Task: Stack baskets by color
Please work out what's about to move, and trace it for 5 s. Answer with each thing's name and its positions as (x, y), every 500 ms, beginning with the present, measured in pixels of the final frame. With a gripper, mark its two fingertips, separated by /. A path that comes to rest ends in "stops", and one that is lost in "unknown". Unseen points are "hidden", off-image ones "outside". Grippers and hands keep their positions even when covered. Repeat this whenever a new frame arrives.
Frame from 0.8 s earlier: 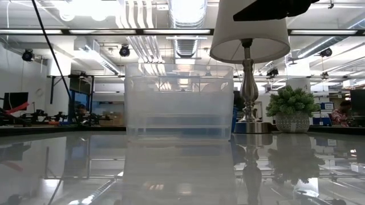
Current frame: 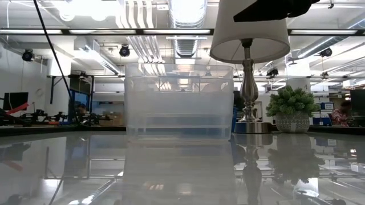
robot's left gripper: outside outside outside outside outside outside outside outside outside outside (24, 19)/(28, 7)

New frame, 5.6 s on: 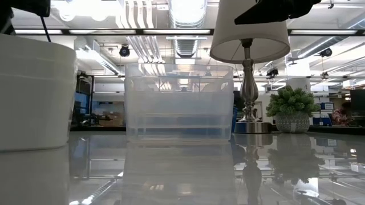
robot's left gripper: (18, 80)/(18, 79) (95, 25)/(93, 25) (104, 28)/(104, 28) (89, 60)/(89, 60) (78, 54)/(78, 54) (82, 63)/(82, 63) (82, 71)/(82, 71) stops
robot's right gripper: (235, 21)/(235, 21) (236, 17)/(236, 17) (249, 42)/(249, 42) (272, 40)/(272, 40) (282, 46)/(282, 46) (282, 50)/(282, 50) stops

